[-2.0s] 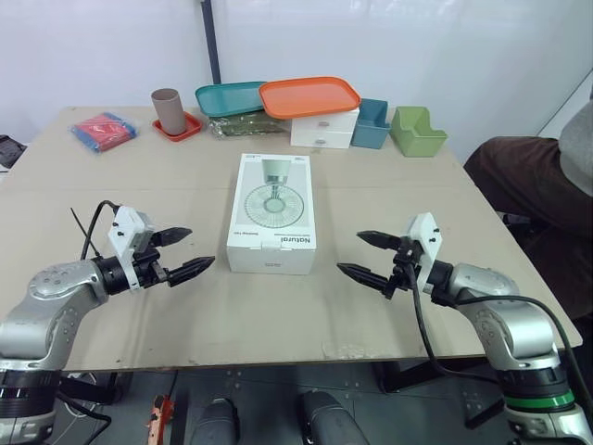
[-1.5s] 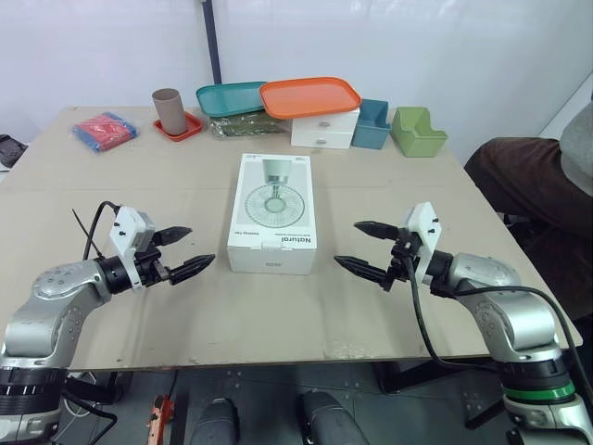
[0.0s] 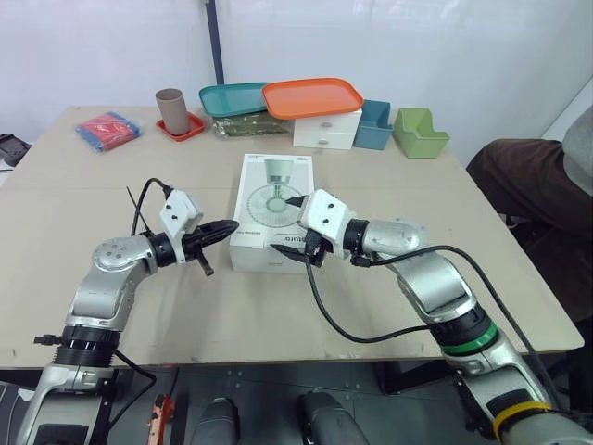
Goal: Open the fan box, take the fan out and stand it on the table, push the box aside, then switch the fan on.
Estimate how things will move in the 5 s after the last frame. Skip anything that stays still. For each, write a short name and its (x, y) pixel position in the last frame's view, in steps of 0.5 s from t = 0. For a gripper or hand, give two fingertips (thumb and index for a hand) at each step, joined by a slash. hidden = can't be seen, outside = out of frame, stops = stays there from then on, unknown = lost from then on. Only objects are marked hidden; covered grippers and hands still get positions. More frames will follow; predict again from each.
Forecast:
right gripper: (284, 201)/(270, 245) (297, 189)/(278, 230) (309, 178)/(286, 214) (296, 197)/(279, 237) (286, 211)/(272, 254) (288, 207)/(271, 248) (292, 200)/(272, 237) (296, 201)/(275, 238) (287, 211)/(270, 250) (289, 212)/(270, 248) (293, 212)/(272, 245)

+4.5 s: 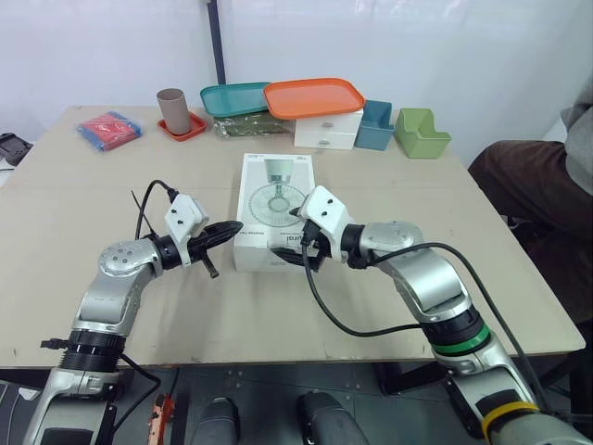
right gripper: (289, 212)/(270, 248) (293, 212)/(272, 245) (305, 197)/(280, 227) (312, 197)/(285, 222) (327, 206)/(302, 230) (324, 228)/(303, 257) (321, 250)/(305, 285) (334, 253)/(317, 284) (331, 248)/(313, 276) (328, 252)/(310, 285) (311, 239)/(298, 272)
human hand: outside outside outside outside outside outside (532, 158)/(520, 149) (554, 208)/(555, 220) (572, 236)/(581, 252) (573, 248)/(581, 256) (582, 247)/(588, 261)

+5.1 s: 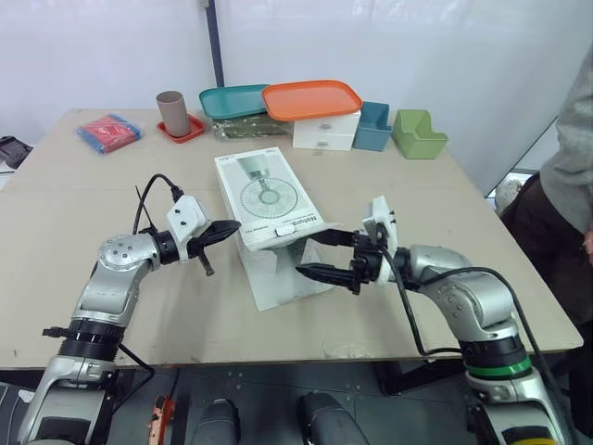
white cardboard fan box: (273, 224) (273, 224) (273, 224) (272, 223) (273, 223) (274, 223) (257, 233) stops
left gripper: (239, 222)/(241, 224) (234, 226)/(236, 229) (229, 230)/(230, 233) (223, 235)/(225, 237) (221, 226)/(223, 229) (220, 218)/(221, 221) (219, 213)/(221, 216) (201, 212)/(203, 215) (212, 207)/(215, 210) (225, 225)/(228, 229) (224, 225)/(226, 227)
right gripper: (307, 235)/(296, 268) (306, 223)/(292, 252) (305, 210)/(288, 237) (304, 197)/(284, 222) (322, 202)/(300, 217) (339, 207)/(317, 212) (320, 224)/(300, 240) (345, 222)/(323, 239) (347, 241)/(329, 266) (332, 264)/(321, 300) (304, 282)/(299, 326)
human hand: (585, 246)/(590, 261) (581, 241)/(586, 254) (577, 236)/(582, 247) (574, 232)/(577, 240) (571, 239)/(577, 247) (568, 246)/(576, 253) (563, 250)/(572, 258) (564, 249)/(573, 257) (562, 245)/(571, 252) (560, 247)/(570, 256) (564, 250)/(573, 257)

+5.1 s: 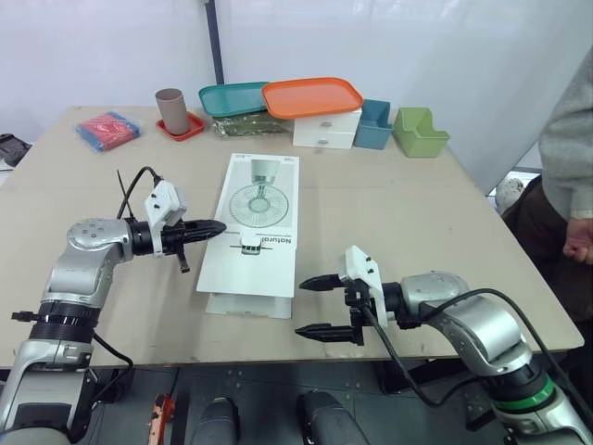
left gripper: (224, 224)/(226, 227) (224, 223)/(226, 226) (224, 221)/(225, 224) (221, 212)/(223, 215) (214, 190)/(216, 193) (217, 208)/(219, 211) (220, 212)/(223, 215) (223, 210)/(226, 212) (227, 207)/(229, 210) stops
right gripper: (298, 286)/(295, 331) (292, 261)/(284, 305) (286, 237)/(274, 278) (281, 223)/(266, 262) (278, 225)/(263, 261) (281, 225)/(263, 258) (282, 236)/(267, 272) (282, 251)/(272, 291) (291, 265)/(286, 308) (312, 261)/(306, 302) (306, 253)/(296, 290)
human hand: (564, 250)/(574, 258) (547, 226)/(555, 237) (529, 201)/(536, 217) (519, 186)/(525, 205) outside outside outside outside outside outside outside

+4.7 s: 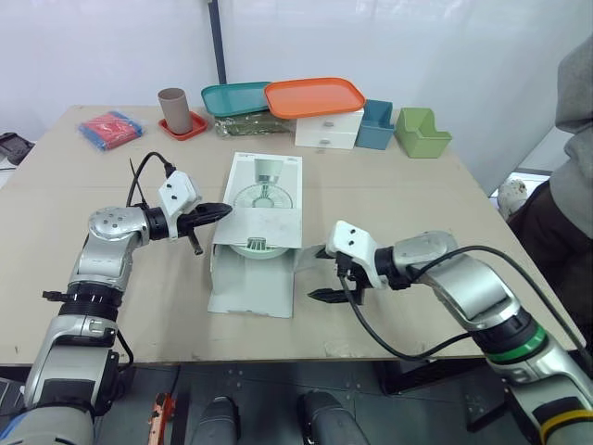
left gripper: (230, 206)/(233, 209) (229, 205)/(232, 208) (229, 205)/(232, 208) (229, 206)/(232, 209) (227, 207)/(230, 210) (224, 209)/(227, 211) (224, 209)/(226, 211) (221, 254)/(224, 257) (214, 273)/(217, 277) (202, 254)/(205, 258) (191, 240)/(193, 244)
right gripper: (314, 256)/(307, 295) (301, 251)/(289, 287) (299, 246)/(286, 282) (301, 224)/(286, 257) (288, 205)/(264, 231) (275, 210)/(273, 212) (271, 220)/(270, 222) (270, 219)/(268, 222) (268, 219)/(266, 222) stops

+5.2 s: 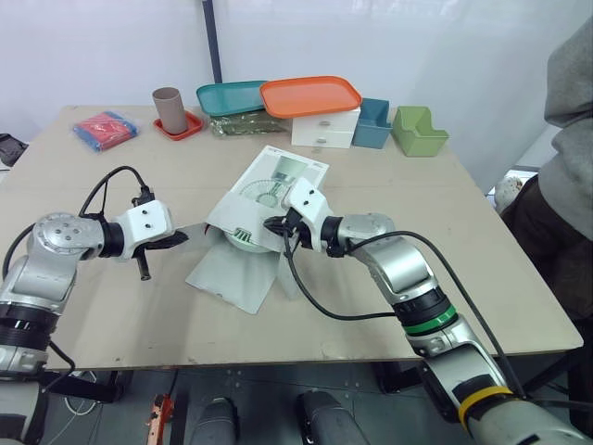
left gripper: (186, 235)/(189, 238) (207, 224)/(208, 228) (214, 219)/(216, 223) (222, 223)/(224, 227) (230, 233)/(233, 237) (234, 270)/(246, 283) (232, 259)/(245, 260) (241, 243)/(246, 239) (245, 248)/(250, 244) (249, 245)/(255, 237) (252, 243)/(257, 235)

